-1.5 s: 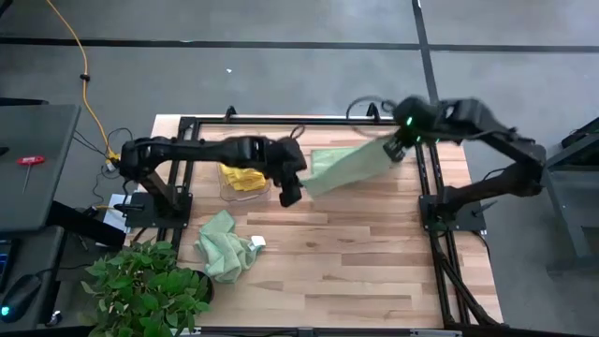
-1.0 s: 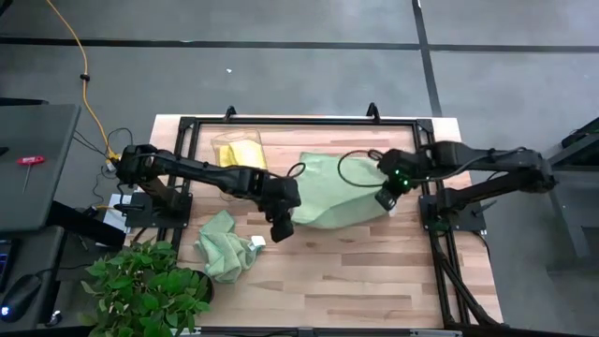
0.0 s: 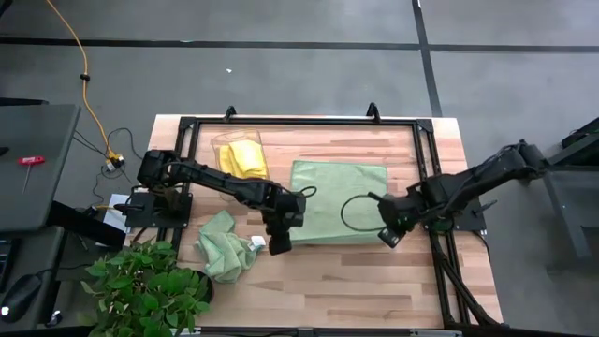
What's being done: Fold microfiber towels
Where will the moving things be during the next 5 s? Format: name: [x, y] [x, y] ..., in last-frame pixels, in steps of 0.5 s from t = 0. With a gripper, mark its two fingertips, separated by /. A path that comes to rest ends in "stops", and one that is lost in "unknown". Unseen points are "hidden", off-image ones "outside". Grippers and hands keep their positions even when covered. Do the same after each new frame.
robot's left gripper: [286, 249]/[286, 249] [281, 255]/[281, 255] [291, 226]/[291, 226] [294, 193]/[294, 193] [295, 181]/[295, 181] [296, 178]/[296, 178] [299, 172]/[299, 173] [290, 172]/[291, 178] [303, 162]/[307, 170] [305, 187]/[308, 194] [300, 195]/[303, 201]
robot's right gripper: [390, 235]/[390, 235] [400, 258]/[400, 258] [401, 233]/[401, 233] [394, 202]/[394, 202] [393, 192]/[393, 192] [390, 187]/[390, 187] [388, 186]/[388, 186] [389, 180]/[395, 177] [392, 191]/[402, 186] [390, 198]/[400, 198] [384, 202]/[394, 202]

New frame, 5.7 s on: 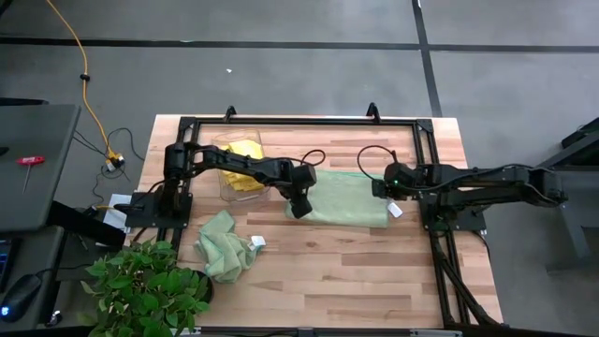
clear plastic container: [241, 166] [241, 166] [238, 166] [231, 165] [224, 165] stops
folded yellow towels: [242, 166] [242, 166] [239, 166] [234, 165] [229, 164] stops
robot's left gripper: [299, 195]/[302, 201] [297, 187]/[299, 193] [275, 183]/[276, 189] [262, 176]/[263, 182] [257, 165]/[258, 171] [288, 162]/[288, 168] [309, 185]/[309, 191] [306, 193]/[306, 200] [306, 189]/[306, 195] [307, 189]/[305, 196] [299, 185]/[298, 188]
robot's right gripper: [375, 194]/[385, 195] [375, 193]/[384, 195] [374, 193]/[384, 194] [374, 193]/[384, 194] [374, 193]/[383, 195] [374, 193]/[383, 195] [371, 193]/[380, 194] [371, 196]/[381, 197] [381, 205]/[392, 204] [382, 202]/[392, 199] [379, 200]/[390, 200]

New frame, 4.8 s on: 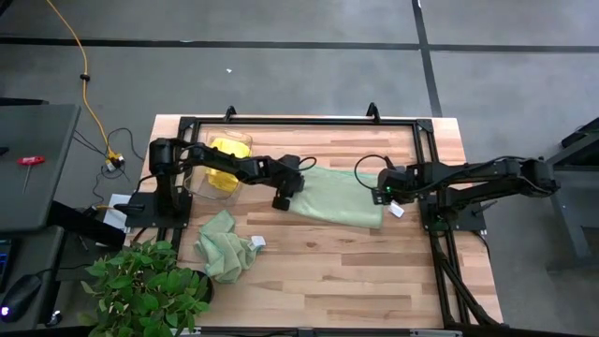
robot's left gripper: [300, 183]/[299, 190] [301, 197]/[301, 198] [302, 199]/[302, 202] [294, 179]/[294, 189] [272, 184]/[273, 192] [275, 195]/[275, 204] [277, 197]/[277, 206] [273, 184]/[273, 194] [291, 204]/[290, 215] [294, 220]/[292, 231] [293, 220]/[290, 231]
robot's right gripper: [383, 201]/[393, 200] [383, 204]/[394, 203] [384, 205]/[394, 205] [384, 206]/[394, 205] [381, 204]/[391, 204] [384, 209]/[394, 206] [386, 211]/[396, 209] [385, 206]/[394, 202] [372, 212]/[376, 205] [380, 230]/[380, 219] [380, 232]/[381, 222]

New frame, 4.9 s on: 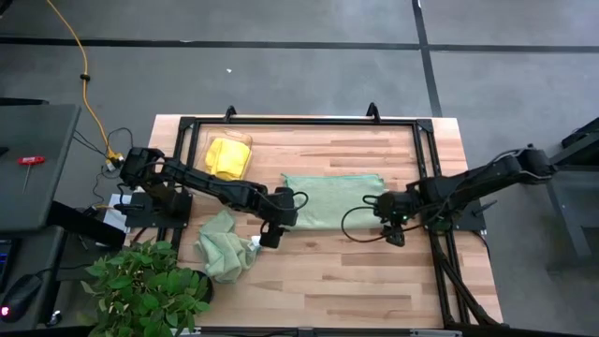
green microfiber towel: [335, 202] [335, 202] [335, 202] [335, 202] [331, 204] [330, 204] [330, 204] [329, 205] [325, 213] [326, 204] [326, 201]
robot's left gripper: [293, 219]/[290, 230] [288, 219]/[284, 230] [290, 224]/[287, 235] [287, 225]/[285, 234] [283, 230]/[283, 233] [283, 232]/[283, 232] [282, 232]/[282, 232] [279, 234]/[279, 234] [272, 227]/[272, 227] [278, 199]/[278, 199] [278, 189]/[278, 189]
robot's right gripper: [381, 235]/[381, 224] [376, 230]/[377, 219] [379, 235]/[381, 224] [376, 235]/[378, 225] [368, 229]/[369, 217] [368, 226]/[368, 214] [379, 235]/[377, 223] [379, 229]/[378, 226] [369, 232]/[369, 232] [368, 205]/[368, 205] [371, 199]/[371, 199]

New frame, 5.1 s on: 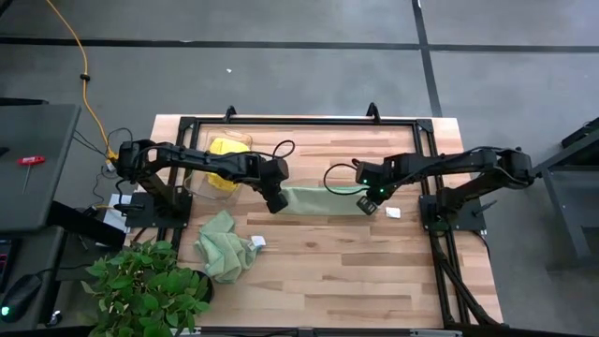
green microfiber towel: [327, 201] [327, 200] [327, 200] [327, 200] [327, 200] [327, 200] [327, 200] [327, 200] [327, 200] [354, 197] [347, 197]
robot's left gripper: [279, 190]/[279, 190] [278, 187]/[279, 190] [276, 182]/[279, 189] [294, 191]/[297, 199] [286, 194]/[287, 203] [272, 193]/[272, 193] [273, 200]/[273, 200] [273, 200]/[273, 200] [273, 200]/[273, 200] [294, 196]/[294, 196] [303, 204]/[303, 204]
robot's right gripper: [371, 199]/[371, 199] [371, 196]/[371, 196] [371, 191]/[377, 184] [376, 201]/[385, 195] [376, 202]/[386, 200] [376, 204]/[385, 203] [376, 204]/[385, 203] [366, 200]/[375, 200] [359, 199]/[366, 199] [390, 190]/[390, 190] [377, 181]/[377, 181]

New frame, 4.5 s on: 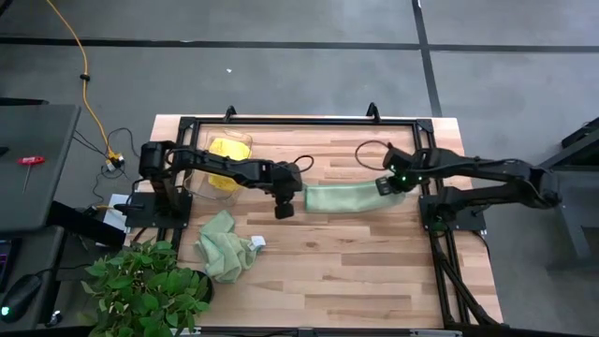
green microfiber towel: [354, 197] [347, 197] [340, 197] [336, 196] [334, 196] [333, 196] [333, 196] [333, 196] [331, 196] stops
robot's left gripper: [294, 196]/[294, 196] [303, 204]/[303, 204] [309, 201]/[309, 201] [311, 200]/[311, 200] [311, 200]/[311, 200] [303, 193]/[303, 193] [317, 173]/[317, 173] [315, 173]/[315, 173] [323, 171]/[323, 171] [331, 199]/[331, 199] [319, 203]/[319, 203]
robot's right gripper: [390, 190]/[390, 190] [377, 181]/[377, 181] [348, 188]/[348, 188] [338, 197]/[340, 196] [322, 190]/[329, 190] [336, 177]/[344, 176] [333, 189]/[334, 188] [321, 199]/[321, 199] [339, 187]/[339, 187] [351, 190]/[352, 189] [355, 196]/[355, 196]

